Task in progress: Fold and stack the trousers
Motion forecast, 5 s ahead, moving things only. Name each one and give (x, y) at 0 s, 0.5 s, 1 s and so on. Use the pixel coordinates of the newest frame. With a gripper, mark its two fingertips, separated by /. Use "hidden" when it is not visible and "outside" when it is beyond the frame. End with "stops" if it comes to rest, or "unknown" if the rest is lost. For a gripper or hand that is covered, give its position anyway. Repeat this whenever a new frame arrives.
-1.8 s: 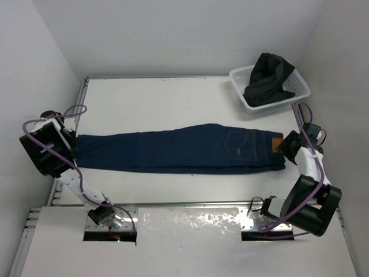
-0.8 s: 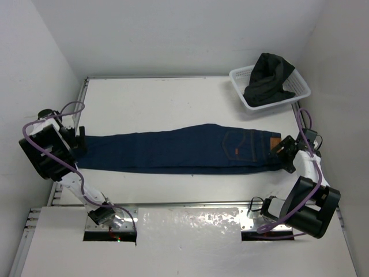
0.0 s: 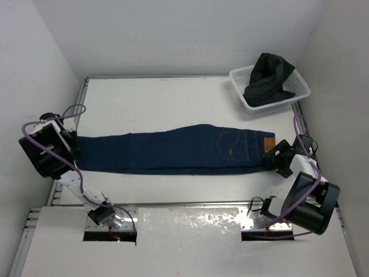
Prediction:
dark blue jeans: (180, 152) (185, 147) (192, 143) (201, 145) (203, 146) (204, 146) (204, 147) (204, 147) (204, 147) (204, 147) (190, 138)
robot's left gripper: (80, 155)/(80, 155) (82, 135)/(83, 135) (127, 104)/(127, 104) (181, 114)/(181, 114) (189, 132)/(189, 132) (198, 134)/(207, 142) (159, 106)/(169, 112) (132, 139)/(144, 142) (133, 143)/(145, 146) (145, 143)/(148, 143) (144, 141)/(144, 141)
robot's right gripper: (266, 157)/(276, 170) (265, 153)/(275, 166) (268, 147)/(278, 160) (267, 149)/(278, 161) (267, 149)/(279, 161) (267, 144)/(279, 156) (224, 128)/(238, 132) (211, 136)/(218, 138) (212, 141)/(225, 143) (245, 140)/(259, 146) (261, 150)/(274, 156)

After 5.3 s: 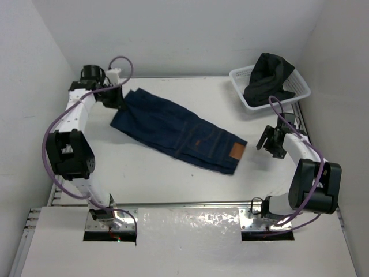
dark blue jeans: (177, 131) (169, 128) (180, 139) (184, 146) (184, 145) (185, 139) (186, 133) stops
robot's left gripper: (126, 108)/(126, 108) (167, 104)/(167, 104) (195, 136)/(195, 136) (194, 148)/(202, 160) (165, 109)/(174, 114) (156, 128)/(164, 131) (160, 137)/(160, 137) (156, 139)/(160, 139) (148, 119)/(155, 121) (101, 120)/(110, 119) (100, 125)/(109, 124)
robot's right gripper: (259, 149)/(272, 155) (238, 149)/(250, 154) (240, 144)/(252, 149) (240, 143)/(253, 149) (229, 140)/(242, 146) (214, 156)/(220, 159) (216, 125)/(217, 126) (217, 116)/(219, 117) (226, 113)/(231, 114) (264, 139)/(277, 148) (268, 140)/(283, 151)

